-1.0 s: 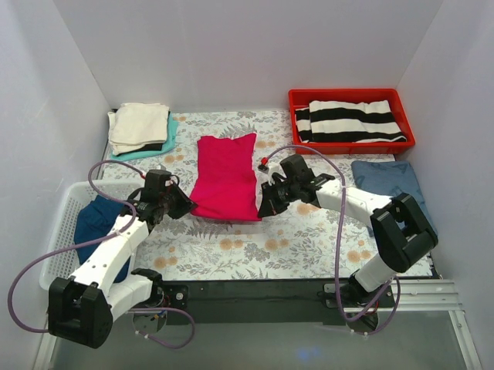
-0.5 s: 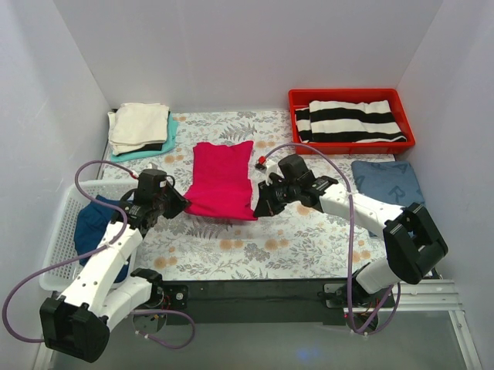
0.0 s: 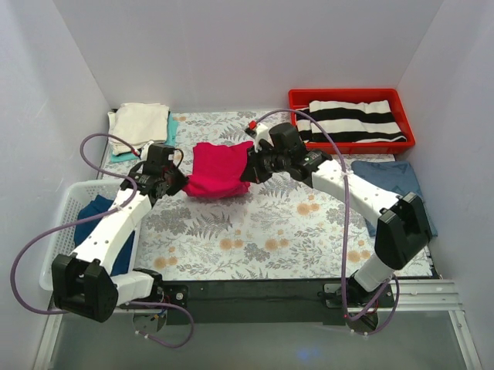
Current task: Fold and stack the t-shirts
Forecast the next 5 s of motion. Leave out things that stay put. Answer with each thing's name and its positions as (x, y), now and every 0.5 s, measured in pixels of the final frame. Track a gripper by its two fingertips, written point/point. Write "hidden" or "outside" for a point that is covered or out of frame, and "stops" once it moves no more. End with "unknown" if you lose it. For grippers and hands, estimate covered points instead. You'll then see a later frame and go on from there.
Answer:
crimson t-shirt: (219, 170) (220, 164) (221, 158) stops
robot's left gripper: (185, 182)/(187, 181) (193, 148)/(195, 147) (200, 135)/(202, 133) (194, 114)/(204, 108) (205, 147)/(213, 142) (207, 148)/(214, 143) (199, 159)/(206, 154) (198, 162)/(204, 157) (190, 137)/(203, 130) (177, 150)/(187, 143) (186, 159)/(195, 153)
robot's right gripper: (241, 178)/(241, 178) (242, 146)/(242, 146) (250, 138)/(250, 138) (260, 121)/(263, 121) (233, 148)/(234, 148) (234, 170)/(234, 170) (241, 176)/(241, 176) (252, 177)/(252, 177) (262, 174)/(262, 174) stops

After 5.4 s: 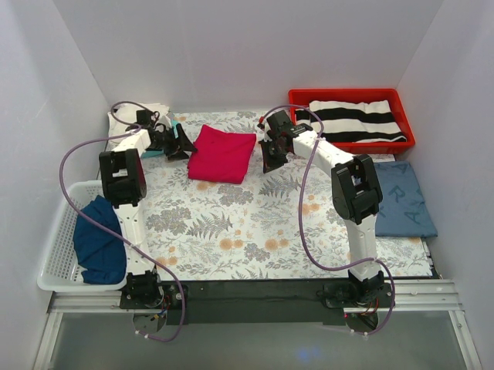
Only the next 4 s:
crimson t-shirt: (222, 155) (235, 156) (222, 146) (194, 131) (174, 120) (155, 120) (138, 122) (136, 124) (134, 125)
robot's left gripper: (190, 157)/(199, 151) (216, 158)/(218, 158) (201, 149)/(203, 149) (174, 126)/(176, 126) (156, 107)/(159, 107) (126, 98)/(129, 98) (109, 122)/(125, 119) (108, 121)/(128, 114) (153, 120)/(176, 112)
robot's right gripper: (264, 172)/(264, 172) (268, 174)/(268, 174) (268, 174)/(268, 174) (268, 170)/(268, 170) (267, 167)/(267, 167) (265, 170)/(265, 170) (263, 171)/(263, 171) (264, 171)/(264, 171) (274, 150)/(274, 150)

